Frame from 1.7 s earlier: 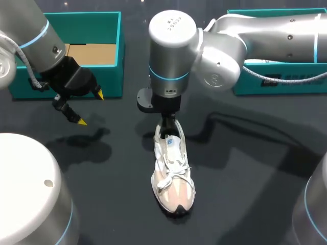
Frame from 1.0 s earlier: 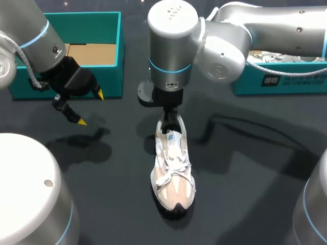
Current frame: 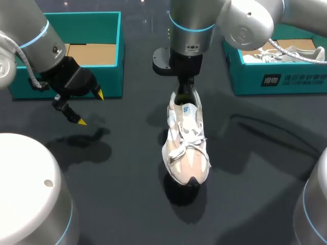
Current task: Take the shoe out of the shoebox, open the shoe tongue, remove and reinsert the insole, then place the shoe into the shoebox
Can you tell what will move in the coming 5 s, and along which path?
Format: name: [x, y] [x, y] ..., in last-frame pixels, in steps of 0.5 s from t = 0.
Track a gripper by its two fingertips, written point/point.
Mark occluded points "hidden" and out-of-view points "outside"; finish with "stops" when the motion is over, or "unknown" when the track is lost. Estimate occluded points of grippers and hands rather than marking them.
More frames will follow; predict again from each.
white and peach sneaker: [186, 138] [196, 123] [206, 109] [216, 96] [228, 85] [253, 65] [268, 49] [281, 35] [293, 24] [299, 19] [306, 14]
robot's right gripper: [182, 96]/[182, 92] [182, 96]/[182, 91] [194, 73]/[194, 69] [215, 43]/[214, 39] [217, 43]/[216, 38] [241, 25]/[239, 20] [246, 20]/[244, 16] outside outside outside outside

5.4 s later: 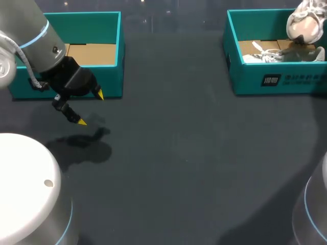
white and peach sneaker: [311, 10] [305, 13] [299, 15] [294, 16] [291, 14] [289, 13] [286, 17] [285, 18] [284, 23] [282, 28] [280, 32]
robot's right gripper: outside outside outside outside outside outside outside [325, 9]/outside [324, 18]/outside [319, 23]/[324, 22] [315, 29]/[319, 28]

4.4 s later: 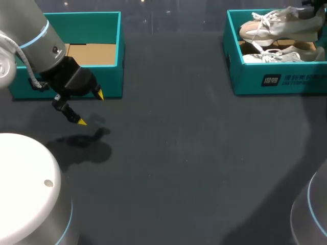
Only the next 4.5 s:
white and peach sneaker: [283, 28] [281, 31] [279, 35] [277, 37] [277, 39] stops
robot's left gripper: [99, 101]/[85, 123] [99, 101]/[85, 123] [99, 101]/[85, 123] [99, 101]/[85, 123] [99, 101]/[85, 123] [99, 101]/[85, 123] [99, 101]/[85, 123] [99, 101]/[85, 123] [99, 101]/[85, 123] [94, 89]/[85, 112]
robot's right gripper: [320, 23]/[325, 22] [315, 27]/[320, 26] [313, 34]/[317, 33] [310, 39]/[315, 38] [307, 41]/[312, 40] [305, 42]/[314, 40] [304, 39]/[316, 37] [300, 32]/[319, 30] [297, 22]/[322, 20] [295, 19]/[320, 16]

